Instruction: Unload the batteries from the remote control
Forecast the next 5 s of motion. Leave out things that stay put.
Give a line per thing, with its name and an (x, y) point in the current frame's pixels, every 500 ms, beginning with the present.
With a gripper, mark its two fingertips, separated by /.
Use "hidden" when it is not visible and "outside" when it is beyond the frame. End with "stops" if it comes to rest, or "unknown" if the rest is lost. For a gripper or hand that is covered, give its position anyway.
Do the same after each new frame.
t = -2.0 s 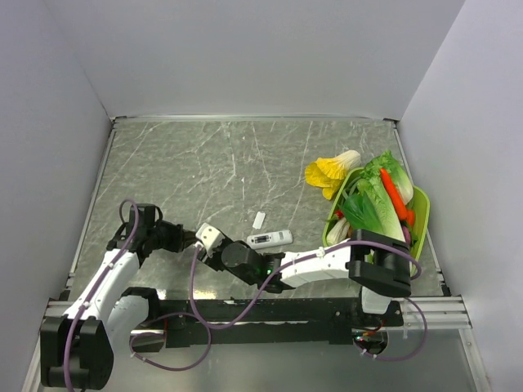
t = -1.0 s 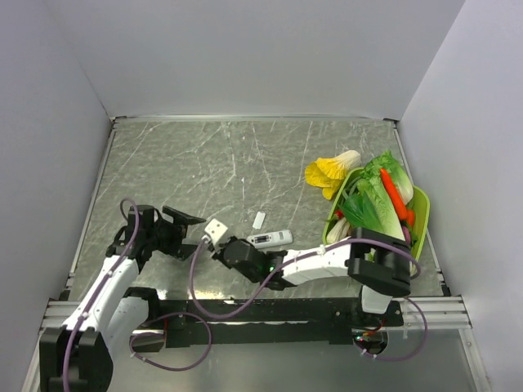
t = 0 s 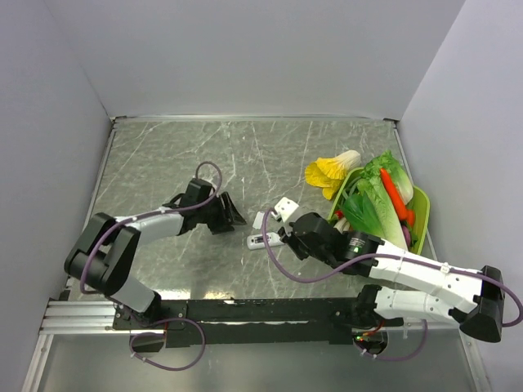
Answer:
robot's left gripper: (234, 228)/(245, 222) (254, 239)/(260, 235) (256, 247)/(261, 242) (255, 241)/(259, 238) (254, 240)/(254, 240) (257, 242)/(257, 242) stops
robot's right gripper: (287, 241)/(291, 237) (285, 248)/(287, 243) (284, 246)/(285, 241) (289, 248)/(289, 243) (284, 250)/(283, 245) (280, 247)/(279, 242) (280, 247)/(279, 243) (278, 247)/(277, 243) stops

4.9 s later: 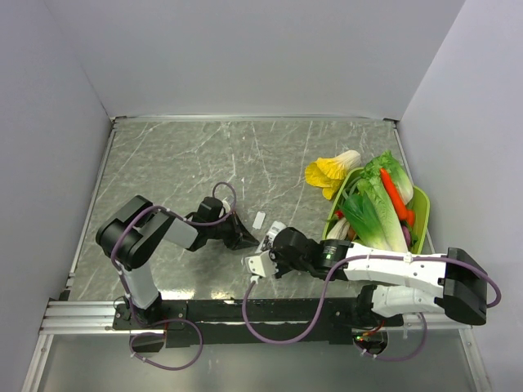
robot's right gripper: (278, 251)/(277, 247) (280, 249)/(279, 244) (280, 247)/(280, 242) (284, 242)/(283, 238) (286, 249)/(285, 245) (282, 247)/(280, 242) (282, 246)/(280, 242) (281, 245)/(279, 241) (273, 249)/(271, 245) (270, 253)/(268, 249) (277, 241)/(277, 236)

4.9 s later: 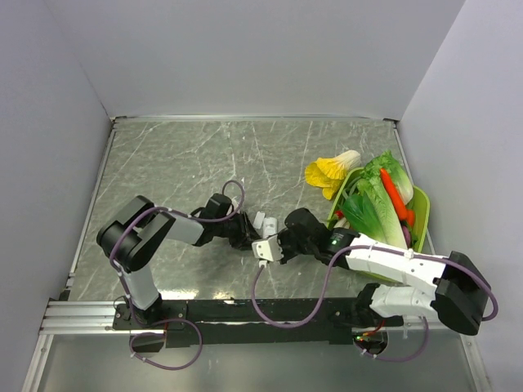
small dark battery: hidden hidden (253, 237) (253, 237) hidden hidden hidden hidden (248, 247) stops
robot's left gripper: (261, 246)/(265, 244) (265, 252)/(269, 249) (253, 227)/(262, 221) (233, 215)/(240, 208) (232, 222)/(240, 215) (237, 220)/(244, 214) (244, 225)/(251, 219) (248, 234)/(254, 229) (247, 235)/(249, 234) (236, 238)/(244, 233) (238, 236)/(242, 231)
robot's right gripper: (278, 241)/(277, 236) (281, 214)/(284, 210) (287, 212)/(291, 210) (274, 223)/(278, 221) (267, 236)/(271, 234) (270, 233)/(274, 231) (276, 207)/(281, 205) (264, 213)/(268, 211) (257, 216)/(261, 214) (260, 216)/(264, 214) (272, 210)/(277, 209)

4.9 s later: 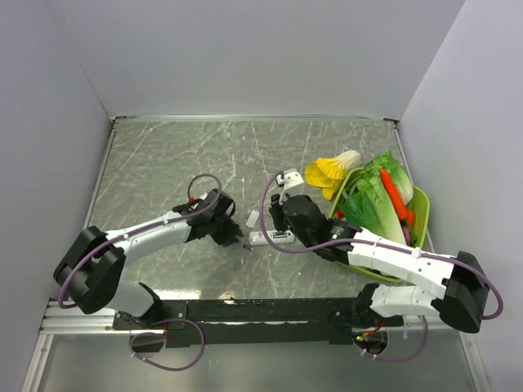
yellow-handled screwdriver: (272, 214) hidden hidden (285, 217) (290, 225) (291, 228) (296, 230) (296, 228) (295, 225) stops
robot's left gripper: (237, 239)/(242, 235) (240, 230)/(243, 227) (246, 225)/(247, 224) (262, 221)/(262, 221) (261, 227)/(261, 227) (264, 231)/(264, 231) (265, 234)/(265, 234) (268, 240)/(268, 240) (269, 227)/(269, 227) stops
robot's right gripper: (271, 209)/(275, 207) (266, 217)/(270, 215) (265, 217)/(269, 216) (283, 211)/(287, 209) (289, 221)/(293, 219) (289, 225)/(292, 223) (295, 226)/(299, 225) (296, 223)/(300, 223) (294, 221)/(298, 221) stops

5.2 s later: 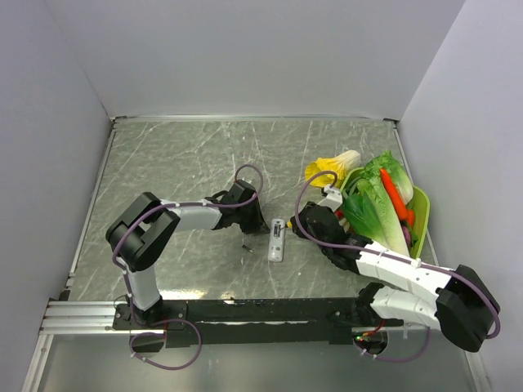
white remote control: (276, 240) (279, 240) (280, 239) (286, 234) stops
yellow-handled screwdriver: (293, 223) (293, 221) (293, 220) (293, 218) (293, 220) (294, 222) (294, 224) (291, 222) (288, 221) (261, 219) (205, 239)
robot's left gripper: (269, 231)/(269, 231) (270, 233)/(270, 233) (270, 233)/(270, 233) (272, 232)/(272, 232) (271, 231)/(271, 231) (271, 231)/(271, 231) (271, 231)/(271, 231) (271, 231)/(271, 231) (262, 225)/(267, 223) (192, 194)/(212, 180) (153, 215)/(172, 196)
robot's right gripper: (293, 218)/(297, 219) (293, 216)/(296, 218) (294, 216)/(297, 218) (293, 214)/(296, 216) (293, 217)/(296, 219) (295, 220)/(298, 221) (296, 221)/(299, 222) (295, 222)/(298, 223) (297, 223)/(300, 224) (262, 215)/(265, 215) (206, 232)/(210, 231)

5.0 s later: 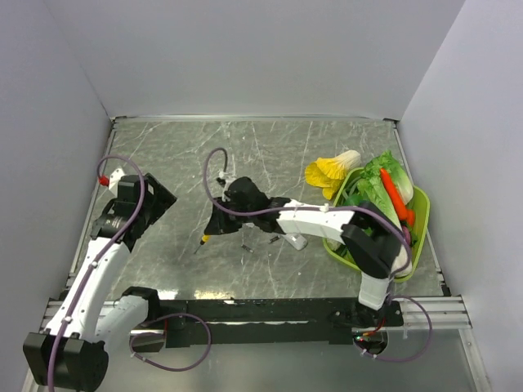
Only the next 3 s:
yellow-handled screwdriver: (205, 238) (203, 240) (199, 237) (193, 234) (182, 229) (174, 229) (174, 229)
robot's left gripper: (153, 215)/(172, 196) (163, 230)/(180, 210) (170, 235)/(185, 216) (180, 235)/(195, 218) (186, 215)/(204, 200) (203, 195)/(219, 195) (203, 195)/(219, 196)
robot's right gripper: (206, 232)/(209, 231) (202, 236)/(207, 236) (209, 227)/(221, 226) (218, 217)/(240, 214) (256, 199)/(281, 194) (290, 207)/(315, 203) (298, 205)/(323, 203)

